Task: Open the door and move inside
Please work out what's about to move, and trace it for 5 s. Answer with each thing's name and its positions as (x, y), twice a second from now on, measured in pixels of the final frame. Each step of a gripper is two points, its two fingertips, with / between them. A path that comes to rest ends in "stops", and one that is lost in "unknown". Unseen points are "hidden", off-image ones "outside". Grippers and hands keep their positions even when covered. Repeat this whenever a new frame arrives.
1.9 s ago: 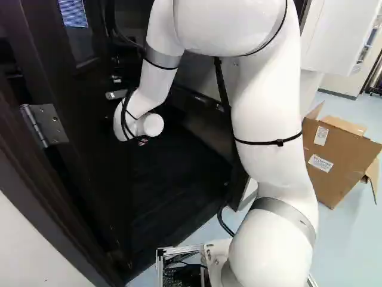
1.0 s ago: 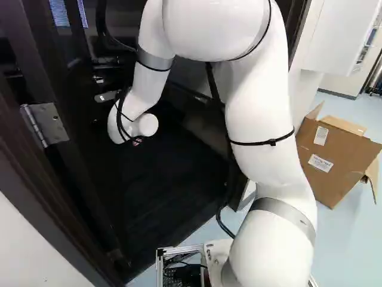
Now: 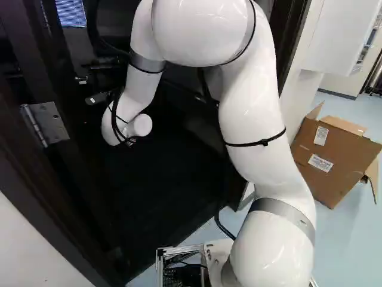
robot's right gripper: (85, 123)/(111, 112) (84, 123)/(110, 112) (83, 124)/(109, 112) (83, 124)/(109, 112) (86, 123)/(112, 112) (97, 122)/(122, 112) (102, 122)/(127, 112) (114, 119)/(138, 110) (135, 117)/(159, 110) (162, 118)/(186, 113) (183, 123)/(207, 120)

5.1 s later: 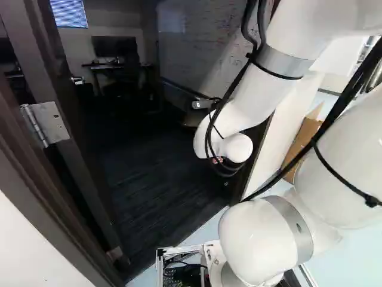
dark door with window and silver handle: (56, 117) (56, 117) (56, 117) (56, 117) (56, 119) (51, 123) (45, 129) (47, 135) (52, 142) (56, 144) (60, 146)
robot's right gripper: (185, 124)/(210, 122) (195, 129)/(221, 127) (198, 130)/(223, 129) stops

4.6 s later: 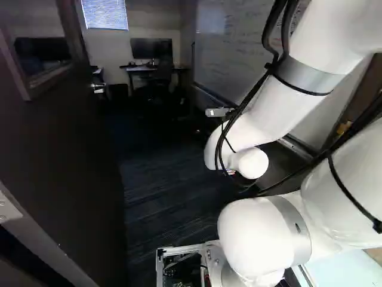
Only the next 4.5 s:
dark door with window and silver handle: (57, 145) (61, 146) (65, 148) (66, 148) (63, 150) (60, 153) (54, 160) (47, 173) (42, 199) (37, 224)

